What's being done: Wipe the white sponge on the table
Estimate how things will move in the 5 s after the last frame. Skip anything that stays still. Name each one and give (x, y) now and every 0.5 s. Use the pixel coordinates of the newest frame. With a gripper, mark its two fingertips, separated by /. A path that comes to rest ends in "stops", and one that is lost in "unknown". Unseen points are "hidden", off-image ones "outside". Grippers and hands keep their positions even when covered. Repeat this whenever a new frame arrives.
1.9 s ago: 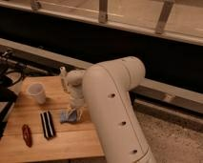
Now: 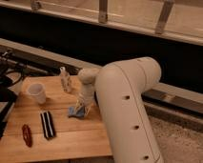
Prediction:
light blue-gray cloth sponge: (76, 112) (76, 111) (76, 110) (77, 108) (77, 106) (78, 104) (79, 101) (79, 103) (78, 106) (77, 108) (75, 109)
robot's right gripper: (82, 115)/(84, 115) (82, 114)/(84, 114) (82, 113)/(83, 113) (85, 105)/(86, 105) (88, 102)/(90, 102) (85, 98)/(86, 98) (85, 102)/(86, 102) (83, 106)/(85, 106) (82, 108)/(83, 109) (82, 110)/(83, 111) (80, 110)/(82, 110)

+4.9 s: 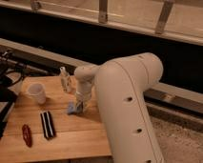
robot's right gripper: (80, 110)/(82, 110) (83, 111)/(84, 111) (81, 109)/(82, 109) (85, 99)/(86, 99) (84, 102)/(85, 102) (85, 104)/(86, 104) (84, 108)/(85, 108) (83, 109)/(84, 109) stops

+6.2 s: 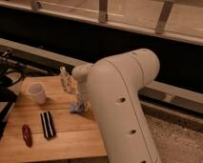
light blue-gray cloth sponge: (77, 108) (72, 107) (67, 106) (63, 106) (61, 108) (61, 112) (64, 114) (67, 115) (70, 116) (72, 116) (73, 114)
robot's right gripper: (83, 110)/(84, 110) (81, 107)/(83, 107) (77, 104)/(78, 104) (68, 108)/(69, 108) (68, 111)/(69, 111) (65, 114)/(67, 114) (70, 116)/(71, 117) (75, 118)/(76, 118) (77, 119)/(78, 119) (78, 118)/(79, 118) (78, 116)/(80, 116)

